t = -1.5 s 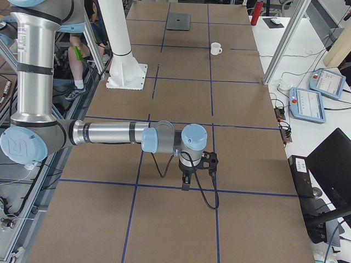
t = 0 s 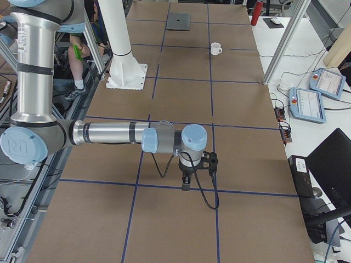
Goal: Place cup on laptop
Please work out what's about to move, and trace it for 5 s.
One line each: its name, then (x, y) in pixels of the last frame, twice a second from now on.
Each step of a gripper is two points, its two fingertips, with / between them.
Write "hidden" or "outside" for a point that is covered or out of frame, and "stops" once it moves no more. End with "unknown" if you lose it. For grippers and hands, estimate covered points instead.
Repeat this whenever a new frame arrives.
white cup: (216, 49) (216, 49) (216, 49) (216, 49) (216, 49) (216, 49) (216, 49) (216, 48) (217, 47) (214, 38) (211, 22)
robot's left gripper: outside/(211, 2) (216, 7)/(214, 11) (214, 20)/(213, 24) (220, 32)/(219, 37) (221, 40)/(220, 45) (221, 46)/(220, 51) (220, 50)/(218, 55) (219, 52)/(218, 56) (219, 54)/(219, 55) (223, 44)/(223, 45) (217, 26)/(217, 27)

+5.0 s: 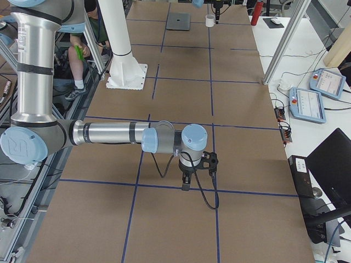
white cup: (211, 21) (194, 15) (182, 12) (181, 15) (180, 16) stops
robot's left gripper: (215, 25)/(215, 26) (194, 15)/(194, 16) (186, 16)/(186, 17) (185, 18)/(185, 19) (183, 20)/(183, 21) (183, 19)/(183, 22) (183, 18)/(183, 22) (188, 12)/(187, 17) outside/(194, 4) outside outside

